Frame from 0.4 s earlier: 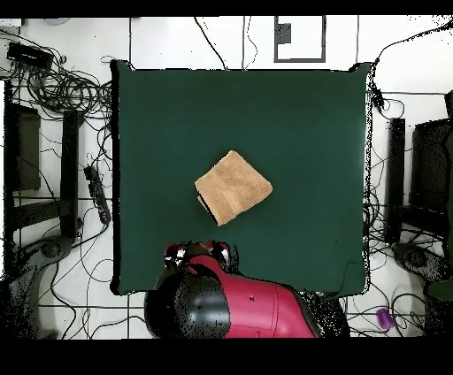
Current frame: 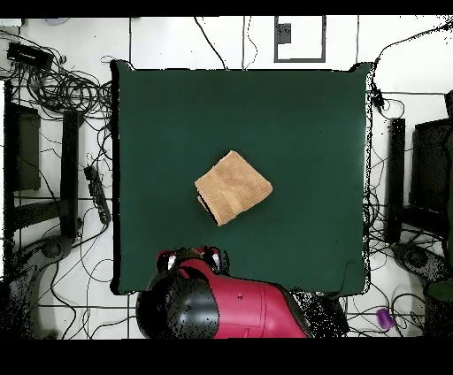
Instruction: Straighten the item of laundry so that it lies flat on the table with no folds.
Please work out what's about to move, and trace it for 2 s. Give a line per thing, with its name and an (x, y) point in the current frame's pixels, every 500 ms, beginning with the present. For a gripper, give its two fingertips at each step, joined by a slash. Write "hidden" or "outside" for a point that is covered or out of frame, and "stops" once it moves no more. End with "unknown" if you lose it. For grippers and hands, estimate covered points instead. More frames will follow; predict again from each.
gripper: (184, 253)/(201, 251) (185, 258)/(201, 256) (185, 265)/(200, 262) (184, 271)/(199, 267) (184, 281)/(198, 277)

